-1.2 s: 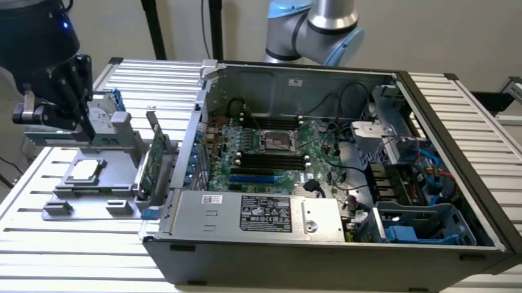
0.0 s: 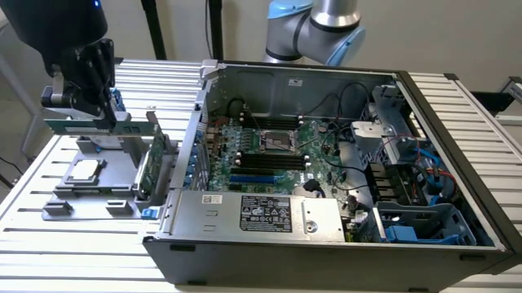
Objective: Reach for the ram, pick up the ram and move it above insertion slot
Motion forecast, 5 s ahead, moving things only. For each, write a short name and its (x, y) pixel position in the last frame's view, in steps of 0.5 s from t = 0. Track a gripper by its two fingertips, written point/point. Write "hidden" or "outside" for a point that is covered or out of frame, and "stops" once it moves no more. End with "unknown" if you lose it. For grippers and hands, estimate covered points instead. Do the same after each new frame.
green RAM stick: (101, 128) (113, 126) (124, 123) (135, 121) (147, 119) (158, 117) (169, 115) (181, 113) (192, 110) (203, 108) (213, 104)
gripper: (120, 124)/(120, 125) (132, 122)/(131, 123) (144, 119)/(144, 121) (156, 117)/(156, 119) (168, 115)/(168, 117) (179, 113)/(179, 115) (191, 111)/(191, 113) (203, 109)/(203, 111) (214, 107)/(214, 108) (224, 104)/(224, 105) (233, 100)/(233, 101)

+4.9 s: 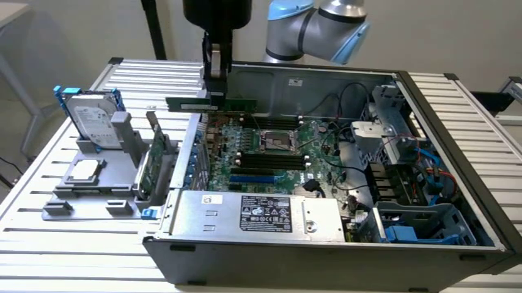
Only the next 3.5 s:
green RAM stick: (211, 105) (221, 102) (231, 98) (240, 94) (249, 92) (258, 89) (263, 90) (268, 90)
gripper: (231, 101)/(231, 102) (240, 97)/(240, 98) (249, 94)/(249, 95) (257, 90)/(257, 91) (265, 86)/(265, 87) (275, 85)/(275, 86) (282, 86)/(282, 87) (284, 87)/(284, 88)

